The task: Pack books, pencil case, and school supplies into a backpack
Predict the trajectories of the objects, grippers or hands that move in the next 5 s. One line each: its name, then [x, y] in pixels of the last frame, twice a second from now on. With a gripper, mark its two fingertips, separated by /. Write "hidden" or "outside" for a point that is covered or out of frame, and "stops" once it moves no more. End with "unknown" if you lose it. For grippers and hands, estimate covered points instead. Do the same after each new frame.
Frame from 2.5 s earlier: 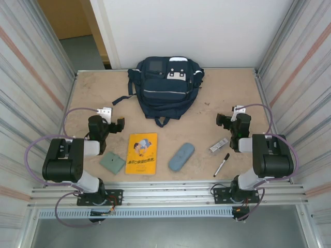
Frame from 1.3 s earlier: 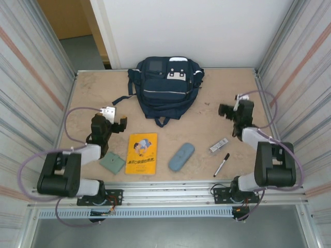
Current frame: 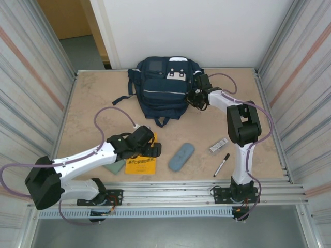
navy blue backpack: [166, 87] [175, 92] [183, 98] [187, 100] [187, 99] [186, 99] [185, 99] [186, 100] [186, 101] [191, 102] [200, 105]
left gripper: [154, 142]/[153, 153] [155, 128]/[155, 139] [157, 115]/[157, 124] [156, 109]/[156, 117] [154, 106]/[154, 112] [152, 103]/[152, 107] [152, 102]/[152, 104] [153, 103]/[154, 106] [155, 105]/[155, 107] [159, 107]/[159, 109] [165, 110]/[166, 113]
right gripper: [188, 97]/[187, 100] [182, 105]/[181, 110] [177, 112]/[175, 120] [188, 123]/[187, 133] [202, 132]/[202, 142] [199, 129]/[199, 138] [195, 128]/[195, 136] [189, 129]/[190, 136] [183, 129]/[184, 135] [179, 130]/[180, 136] [178, 131]/[180, 137]

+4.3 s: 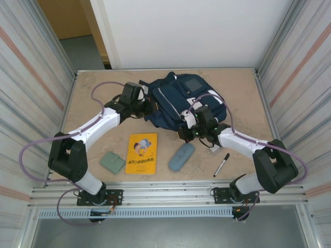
navy blue backpack: [186, 101] [197, 104] [201, 104] [201, 104] [201, 104] [201, 104] [201, 104] [202, 104] [204, 105] [198, 103] [191, 102]
left gripper: [156, 106]/[156, 108] [164, 109]/[164, 111] [165, 113]/[166, 117] [181, 126]/[178, 134] [189, 129]/[185, 137] [190, 130]/[188, 135] [190, 130]/[189, 133] [194, 132]/[193, 134] [184, 127]/[183, 130] [180, 127]/[179, 130] [179, 129]/[178, 133]
right gripper: [179, 130]/[181, 135] [178, 131]/[179, 137] [181, 130]/[182, 136] [205, 122]/[205, 130] [209, 122]/[208, 130] [205, 125]/[204, 133] [212, 118]/[215, 128] [203, 122]/[210, 137] [201, 126]/[206, 135] [202, 124]/[205, 129] [203, 120]/[204, 124]

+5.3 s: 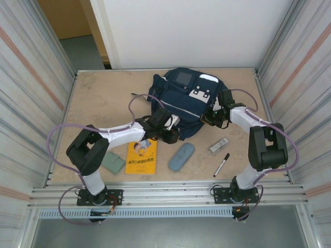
left gripper: [179, 130]/[177, 134] [180, 131]/[179, 134] [181, 132]/[181, 134] [181, 131]/[180, 133] [176, 129]/[176, 132] [174, 127]/[174, 130] [174, 127]/[174, 129] [171, 128]/[171, 131] [172, 129]/[171, 132] [179, 132]/[178, 135] [176, 130]/[175, 133]
right gripper: [203, 118]/[203, 120] [202, 118]/[202, 120] [200, 118]/[200, 121] [196, 120]/[196, 122] [192, 122]/[192, 125] [192, 122]/[192, 125] [193, 122]/[193, 125] [201, 119]/[203, 124] [204, 116]/[212, 128] [193, 124]/[204, 136] [192, 122]/[196, 127]

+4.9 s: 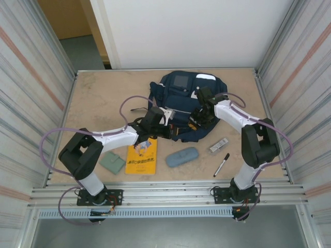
navy blue backpack: [188, 104] [182, 99] [181, 99] [181, 99] [181, 99] [180, 99] [181, 99] [183, 99] stops
left gripper: [178, 130]/[177, 133] [167, 129]/[166, 133] [176, 128]/[176, 132] [177, 121]/[177, 126] [177, 123]/[177, 127] [173, 123]/[172, 126] [172, 124]/[171, 127] [178, 126]/[177, 130] [182, 126]/[181, 130] stops
right gripper: [190, 124]/[195, 129] [197, 114]/[202, 118] [196, 113]/[201, 117] [195, 113]/[201, 117] [195, 114]/[201, 118] [194, 114]/[204, 120] [193, 117]/[204, 124] [190, 122]/[201, 132] [189, 124]/[199, 135] [187, 125]/[198, 136] [189, 128]/[197, 136]

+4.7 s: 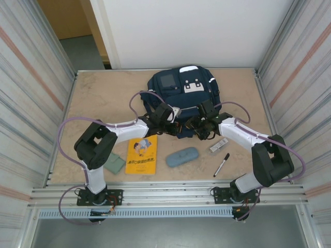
left gripper: [181, 127]/[180, 130] [180, 127]/[179, 130] [172, 125]/[171, 127] [173, 123]/[172, 127] [180, 124]/[178, 129] [182, 123]/[180, 127] [182, 122]/[180, 125] [181, 123]/[180, 126] [180, 124]/[179, 126] [170, 117]/[169, 120] [186, 124]/[183, 128]
right gripper: [187, 126]/[198, 136] [190, 129]/[197, 135] [197, 126]/[202, 132] [206, 120]/[213, 128] [209, 118]/[218, 127] [209, 120]/[218, 129] [206, 123]/[216, 133] [195, 123]/[207, 137] [196, 121]/[202, 130] [203, 120]/[207, 125] [200, 121]/[204, 125]

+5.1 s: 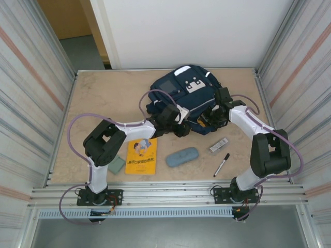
left gripper: [189, 126]/[186, 130] [188, 124]/[186, 127] [185, 123]/[183, 125] [173, 116]/[171, 119] [163, 111]/[162, 114] [163, 115]/[162, 121] [163, 137]/[161, 147] [163, 148]/[160, 159] [157, 143]/[155, 154] [145, 138]/[145, 148] [137, 137]/[138, 147]
right gripper: [199, 121]/[204, 126] [197, 122]/[202, 126] [196, 122]/[201, 126] [196, 123]/[201, 127] [191, 124]/[199, 129] [197, 124]/[201, 132] [206, 131]/[207, 141] [206, 137]/[207, 147] [200, 135]/[201, 145] [187, 129]/[190, 137] [173, 122]/[178, 128]

